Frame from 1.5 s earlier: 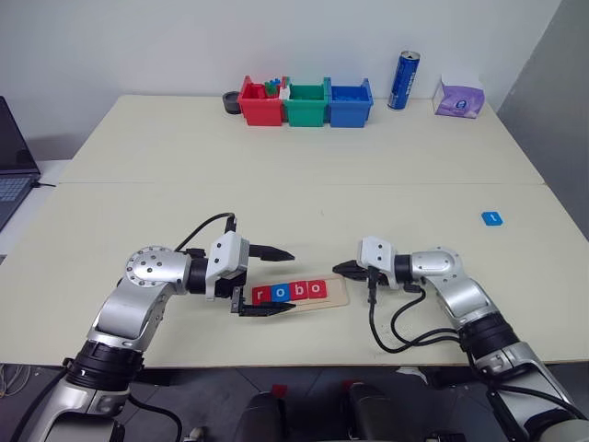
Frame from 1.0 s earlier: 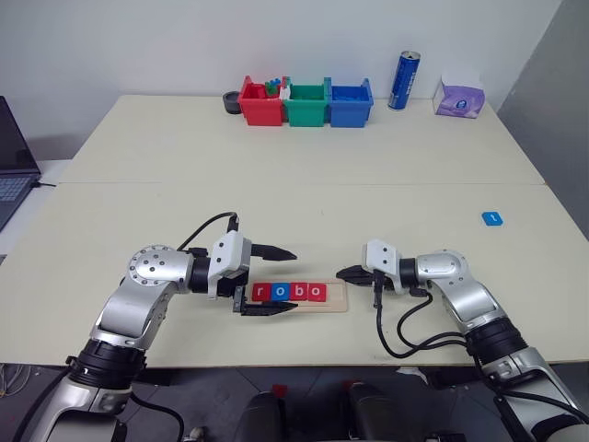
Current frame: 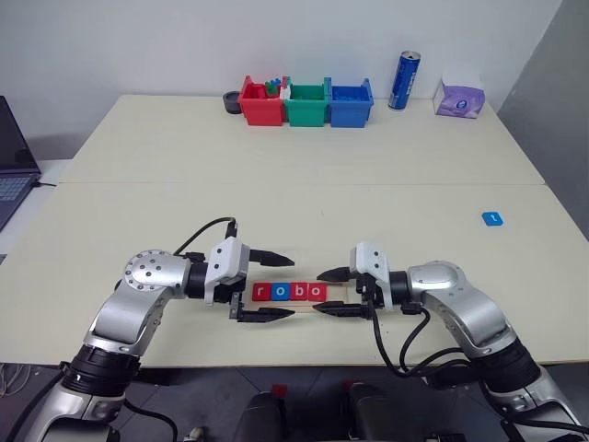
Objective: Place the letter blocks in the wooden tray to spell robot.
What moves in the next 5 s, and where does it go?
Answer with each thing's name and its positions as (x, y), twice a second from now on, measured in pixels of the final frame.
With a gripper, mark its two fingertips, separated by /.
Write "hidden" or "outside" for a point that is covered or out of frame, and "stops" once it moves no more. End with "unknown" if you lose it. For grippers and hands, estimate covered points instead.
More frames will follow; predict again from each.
blue letter t block: (492, 218) (492, 218) (492, 218) (492, 218) (497, 221) (497, 221) (492, 218) (488, 221) (463, 233) (438, 245) (420, 265)
left gripper: (294, 263)/(295, 312) (294, 264)/(295, 312) (294, 264)/(295, 312) (294, 264)/(294, 312) (308, 245)/(312, 293) (342, 219)/(352, 266) (384, 207)/(399, 250) (384, 206)/(400, 249) (359, 218)/(373, 262) (334, 230)/(346, 275) (319, 247)/(327, 295)
right gripper: (317, 278)/(312, 307) (315, 287)/(312, 306) (313, 295)/(312, 305) (313, 301)/(313, 304) (359, 260)/(359, 262) (430, 227)/(428, 232) (488, 213)/(476, 226) (488, 215)/(476, 227) (464, 228)/(454, 239) (441, 241)/(431, 250) (424, 255)/(413, 269)

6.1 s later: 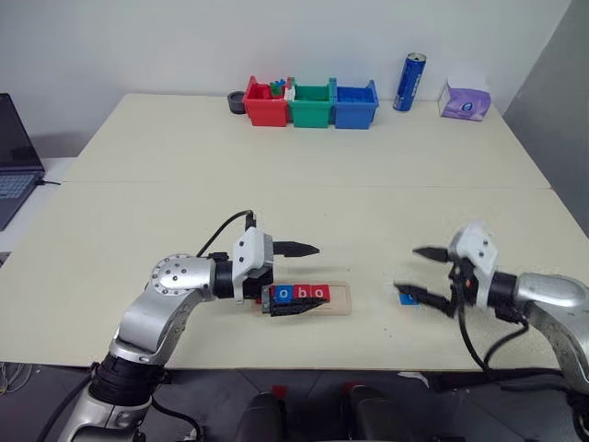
blue letter t block: (409, 297) (406, 293) (405, 292) (385, 290) (341, 289) (343, 288) (342, 289) (340, 291) stops
left gripper: (320, 250)/(328, 300) (325, 248)/(333, 296) (325, 250)/(333, 299) (316, 254)/(322, 303) (290, 252)/(293, 302) (302, 253)/(304, 304) stops
right gripper: (412, 250)/(393, 285) (406, 267)/(398, 305) (405, 278)/(401, 308) (386, 280)/(384, 299) (340, 279)/(341, 298) (343, 278)/(343, 298) (342, 278)/(342, 298) (339, 279)/(339, 301) (341, 272)/(342, 306) (351, 277)/(350, 290) (350, 286)/(350, 289)

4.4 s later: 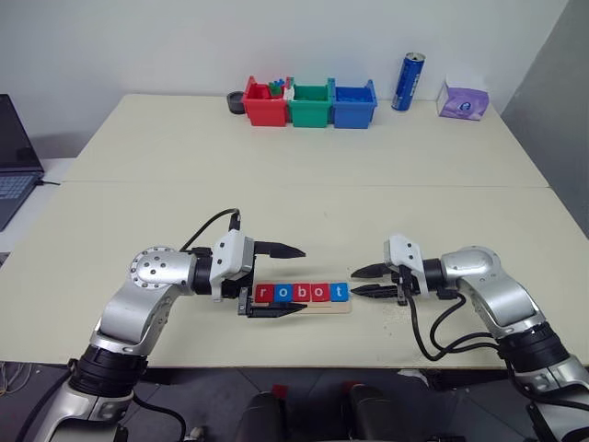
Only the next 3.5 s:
left gripper: (306, 255)/(307, 306) (306, 255)/(308, 306) (306, 255)/(308, 306) (306, 254)/(308, 305) (306, 255)/(308, 306) (265, 271)/(270, 318) (241, 286)/(245, 335) (239, 285)/(245, 332)
right gripper: (351, 275)/(350, 290) (352, 285)/(352, 288) (346, 289)/(346, 292) (341, 289)/(341, 292) (339, 287)/(339, 290) (355, 299)/(355, 304) (364, 296)/(364, 320) (369, 283)/(369, 329)

